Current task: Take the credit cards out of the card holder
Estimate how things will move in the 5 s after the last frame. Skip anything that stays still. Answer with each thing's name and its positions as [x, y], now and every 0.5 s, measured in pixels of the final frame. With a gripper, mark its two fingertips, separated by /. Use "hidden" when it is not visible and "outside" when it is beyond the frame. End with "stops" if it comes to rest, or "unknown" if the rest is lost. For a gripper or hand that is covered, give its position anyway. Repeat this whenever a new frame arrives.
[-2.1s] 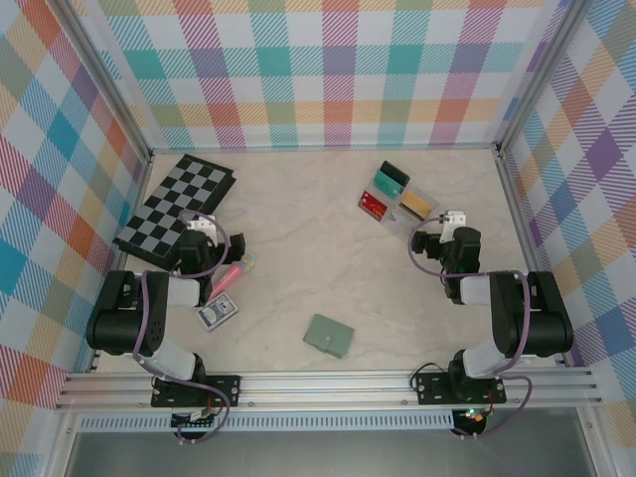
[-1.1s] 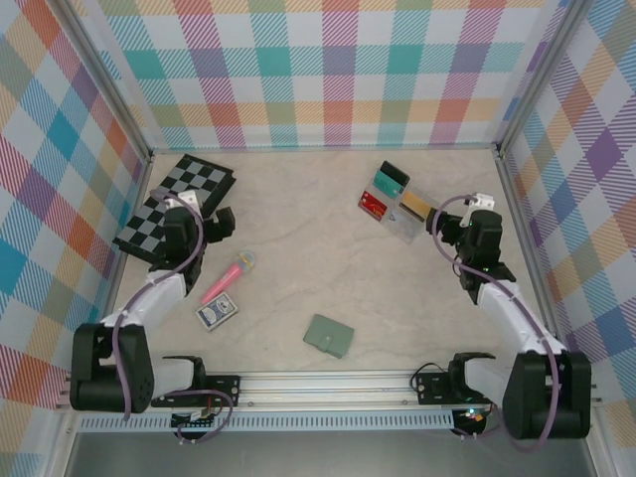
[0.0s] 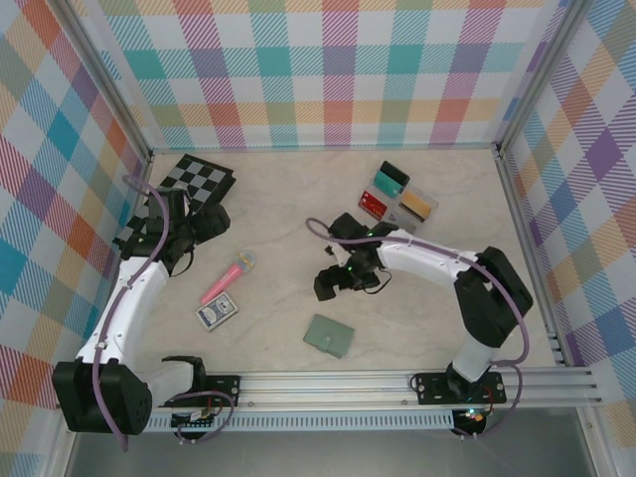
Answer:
green card holder: [329, 336] [332, 323] [336, 310] [338, 299] [340, 294] [338, 285] [336, 277] stops
robot's left gripper: [191, 225]/[221, 206] [193, 225]/[223, 206] [196, 229]/[226, 210] [206, 232]/[233, 212] [214, 245]/[240, 224] [219, 250]/[243, 228] [225, 252]/[249, 231] [235, 254]/[260, 234] [267, 268]/[293, 254] [304, 273]/[319, 267] [324, 272]/[329, 270]
robot's right gripper: [323, 295]/[353, 286] [325, 326]/[350, 305] [327, 313]/[354, 293] [326, 279]/[355, 268] [319, 289]/[346, 273] [316, 276]/[338, 267] [323, 248]/[353, 241] [317, 258]/[346, 251] [329, 254]/[358, 252] [343, 269]/[362, 274] [341, 269]/[355, 273]

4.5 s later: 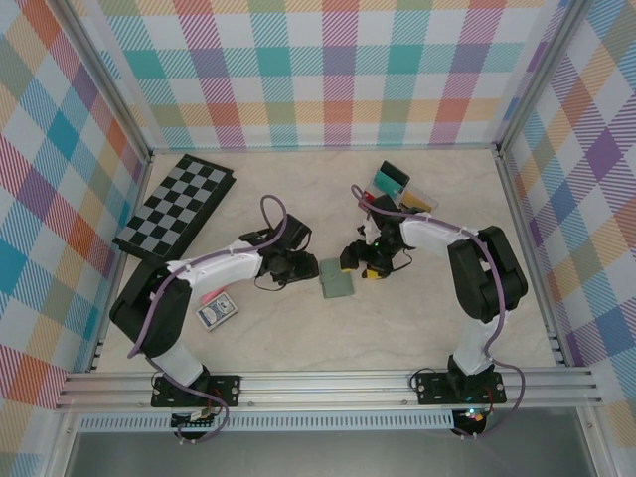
robot's left gripper: [305, 273]/[319, 267] [324, 272]/[329, 270] [324, 274]/[327, 273] [312, 271]/[325, 266] [314, 267]/[332, 259] [321, 270]/[335, 264] [311, 269]/[320, 265] [327, 265]/[338, 261] [327, 269]/[336, 266] [330, 268]/[330, 267] [318, 271]/[318, 271]
robot's right gripper: [343, 269]/[362, 274] [341, 269]/[355, 273] [334, 270]/[344, 274] [337, 266]/[339, 267] stops

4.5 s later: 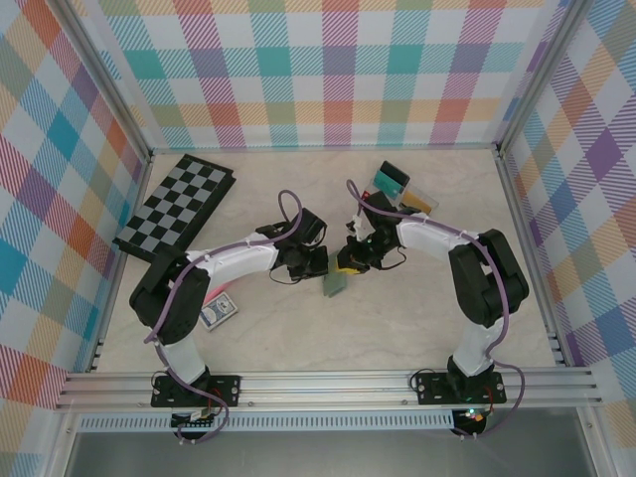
robot's left gripper: [329, 267]/[330, 267] [318, 271]/[318, 271] [308, 259]/[308, 259] [325, 246]/[325, 246] [317, 247]/[317, 247] [290, 268]/[290, 268] [279, 270]/[288, 267] [288, 262]/[292, 260] [304, 258]/[304, 258] [309, 274]/[309, 274] [305, 277]/[305, 277]
robot's right gripper: [338, 268]/[340, 269] [338, 267]/[340, 268] [336, 263]/[356, 267] [351, 249]/[376, 256] [349, 252]/[368, 258] [338, 269]/[349, 273] [313, 271]/[321, 273] [315, 275]/[317, 275] [315, 276]/[315, 276] [315, 275]/[315, 275] [329, 257]/[340, 261]

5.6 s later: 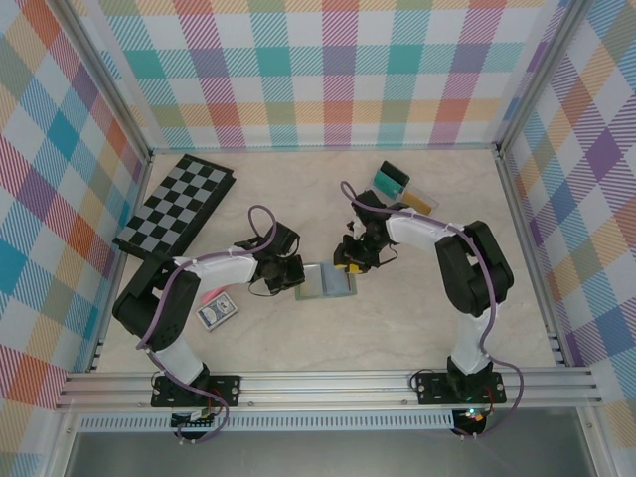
robot's left gripper: [306, 276]/[306, 276] [305, 277]/[305, 277] [305, 277]/[305, 277] [305, 277]/[305, 277] [305, 277]/[305, 277] [292, 273]/[292, 273] [291, 262]/[294, 260] [305, 269]/[307, 268] [315, 273]/[315, 273] [324, 277]/[327, 274] [327, 275]/[330, 272]
robot's right gripper: [336, 266]/[346, 268] [335, 268]/[345, 271] [329, 268]/[339, 271] [326, 264]/[338, 268] [329, 268]/[340, 270] [332, 266]/[343, 267] [311, 275]/[318, 276] [308, 276]/[310, 277] [329, 267]/[329, 267] [333, 266]/[338, 268] [334, 272]/[340, 273]

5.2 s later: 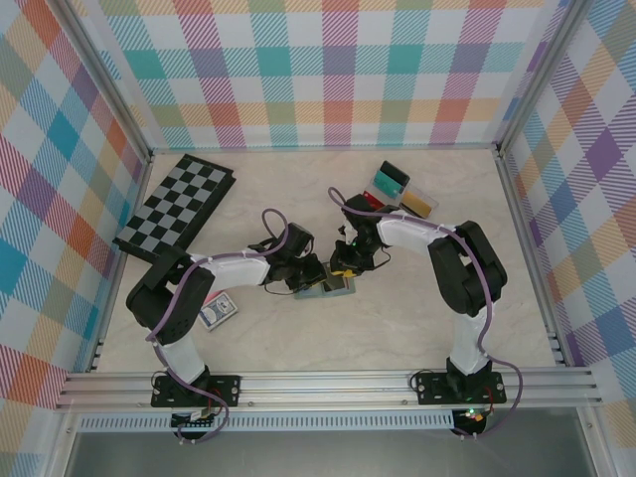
black credit card: [332, 276] [332, 276] [331, 276] [329, 276] [329, 276] [328, 276] [326, 277] [327, 277] [319, 276] [307, 268] [307, 243]
robot's left gripper: [326, 275]/[329, 274] [326, 276]/[327, 274] [322, 275]/[324, 272] [322, 273]/[324, 271] [323, 273]/[323, 272] [320, 272]/[320, 272] [316, 276]/[321, 270] [320, 275]/[322, 271] [318, 271]/[318, 271] [301, 268]/[301, 268] [304, 231]/[304, 231]
robot's right gripper: [334, 271]/[340, 272] [335, 268]/[342, 269] [337, 269]/[342, 270] [335, 270]/[340, 271] [336, 270]/[340, 270] [337, 270]/[341, 270] [336, 270]/[341, 270] [336, 270]/[340, 270] [337, 270]/[341, 270] [332, 261]/[342, 263] [328, 234]/[340, 244]

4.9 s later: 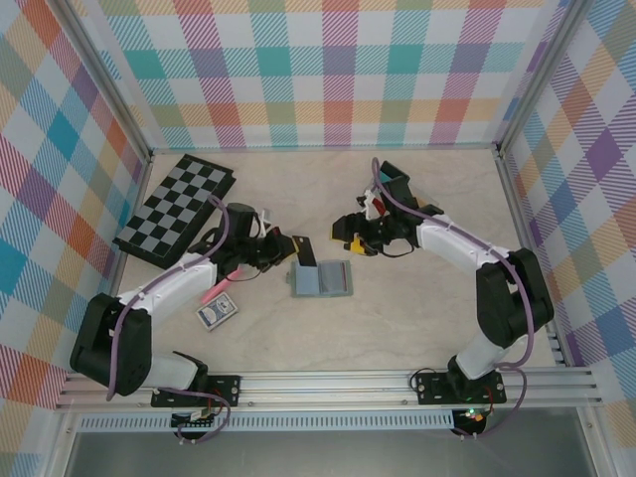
black credit card: [304, 250] [314, 222] [312, 221] [332, 197] [353, 187] [373, 178] [393, 169] [395, 171] [395, 174] [395, 175] hidden
robot's left gripper: [300, 243]/[300, 243] [307, 216]/[307, 216] [305, 216]/[305, 216] [268, 233]/[287, 214] [252, 234]/[280, 215] [256, 227]/[286, 210] [261, 228]/[291, 213] [262, 232]/[292, 217] [263, 233]/[292, 217] [265, 232]/[294, 216] [288, 245]/[315, 231]
robot's right gripper: [330, 237]/[344, 245] [321, 222]/[326, 230] [323, 225]/[324, 226] [341, 203]/[341, 203] [388, 169]/[388, 169] [408, 165]/[408, 165] [406, 169]/[406, 169] [407, 174]/[407, 174] [406, 170]/[408, 168] [399, 169]/[406, 164] [372, 193]/[387, 193]

